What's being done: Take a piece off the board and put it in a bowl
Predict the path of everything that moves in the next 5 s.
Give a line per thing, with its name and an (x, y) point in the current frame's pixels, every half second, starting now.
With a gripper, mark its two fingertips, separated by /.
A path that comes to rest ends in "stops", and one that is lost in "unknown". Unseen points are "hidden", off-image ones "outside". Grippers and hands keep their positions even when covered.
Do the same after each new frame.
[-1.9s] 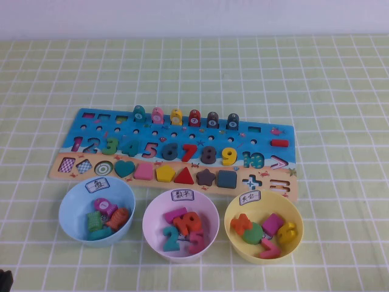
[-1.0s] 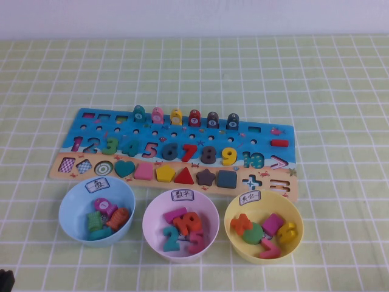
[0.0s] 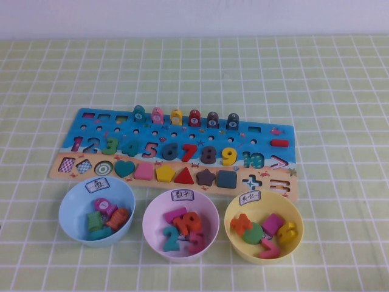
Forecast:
green number 3 piece: (110, 146) (110, 146) (110, 146) (110, 146) (110, 146) (110, 146) (110, 146) (110, 146) (110, 146) (110, 146) (110, 137)
robot's left gripper: outside (10, 147)/(10, 147) (60, 124)/(60, 124) (98, 120)/(104, 123) (106, 124)/(128, 132) (99, 133)/(120, 141) (107, 134)/(125, 141) (109, 133)/(125, 139) (110, 139)/(126, 145) (114, 140)/(122, 142) (114, 128)/(123, 131)

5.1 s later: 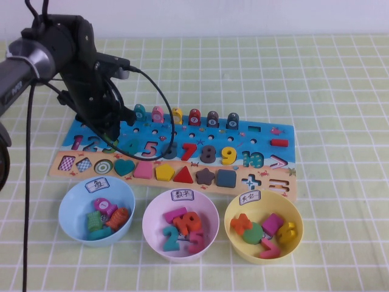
green number 3 piece: (110, 135) (106, 119) hidden hidden (184, 231) stops
robot's left gripper: (114, 124)/(123, 127) (110, 112)/(119, 115) (146, 148)/(155, 153) (196, 213)/(204, 222) (199, 177)/(217, 194) (177, 220)/(177, 221) (124, 271)/(124, 271) outside (4, 252)/(4, 252) outside outside

